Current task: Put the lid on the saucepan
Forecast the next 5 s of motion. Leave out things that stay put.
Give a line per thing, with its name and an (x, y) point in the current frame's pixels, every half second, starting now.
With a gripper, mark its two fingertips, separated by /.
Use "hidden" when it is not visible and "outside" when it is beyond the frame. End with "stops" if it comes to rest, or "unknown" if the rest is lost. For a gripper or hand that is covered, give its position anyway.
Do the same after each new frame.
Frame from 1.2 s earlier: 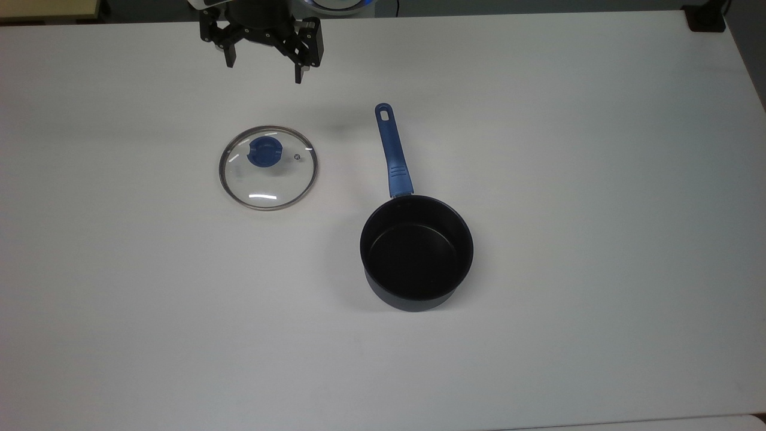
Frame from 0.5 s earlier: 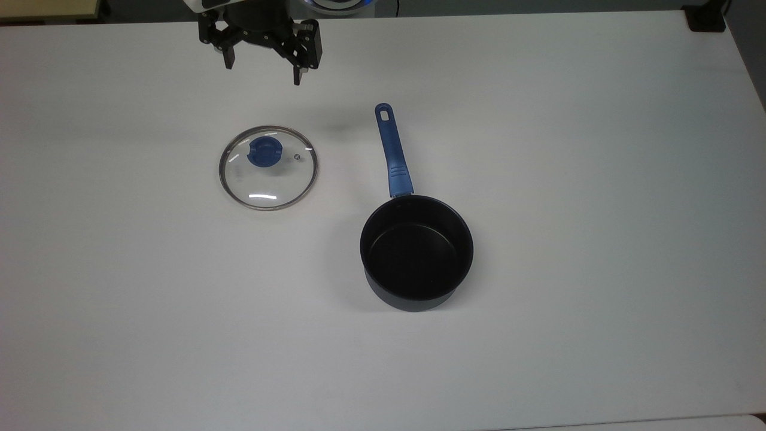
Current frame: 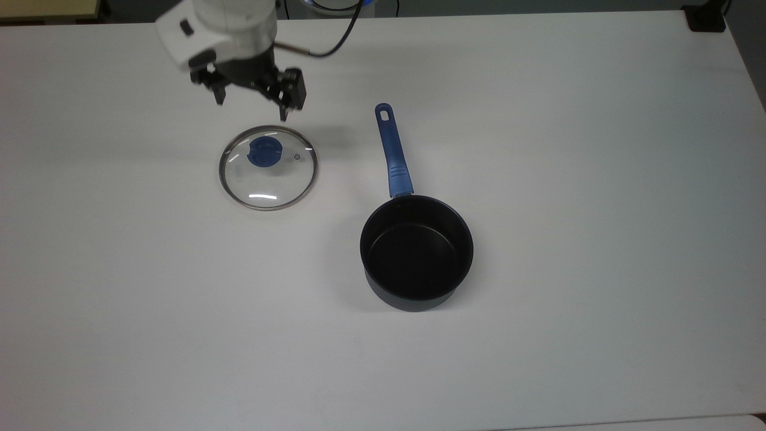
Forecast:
glass lid with blue knob: (268, 166) (268, 166) (266, 166) (253, 158) (261, 155) (331, 172) (389, 197) (406, 220) (414, 232) (415, 241) (414, 244)
gripper: (226, 98)/(283, 113) (239, 135)/(289, 147) (245, 153)/(283, 162) (240, 152)/(270, 160) (220, 130)/(255, 141) (323, 163)/(356, 177) (379, 175)/(411, 192) (389, 200)/(419, 220) (395, 215)/(425, 236) (401, 214)/(435, 237) (395, 208)/(443, 241)

